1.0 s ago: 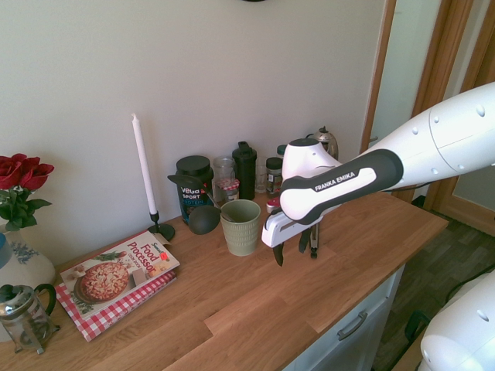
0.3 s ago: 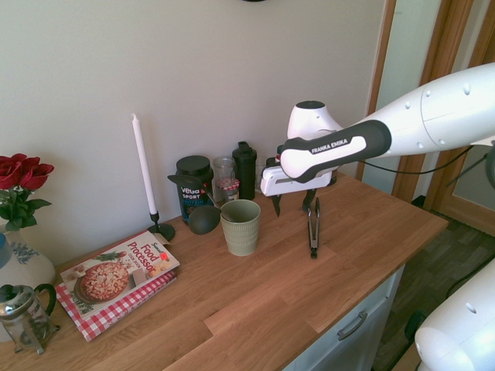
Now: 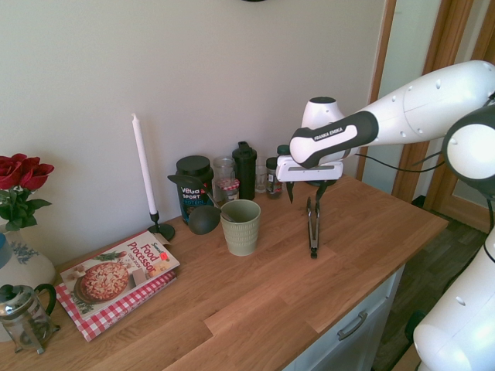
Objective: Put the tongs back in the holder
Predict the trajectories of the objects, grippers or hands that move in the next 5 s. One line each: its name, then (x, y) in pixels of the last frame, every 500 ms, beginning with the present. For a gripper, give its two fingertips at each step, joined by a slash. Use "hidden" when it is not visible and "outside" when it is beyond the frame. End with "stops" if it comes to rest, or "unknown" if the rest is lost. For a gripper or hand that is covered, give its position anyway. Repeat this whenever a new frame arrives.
metal tongs with black tips: (313, 226) (313, 226) (313, 226) (313, 226) (313, 226) (312, 225) (305, 200) (288, 170) (264, 174) (244, 180) (243, 195)
robot gripper: (292, 203)/(317, 202) (295, 206)/(317, 208) (289, 214)/(312, 213) (295, 214)/(311, 214) (300, 215)/(309, 214) (304, 213)/(307, 213) (300, 187)/(303, 188) (287, 157)/(291, 157) (261, 160)/(265, 160) (240, 166)/(244, 165) (238, 183)/(242, 181)

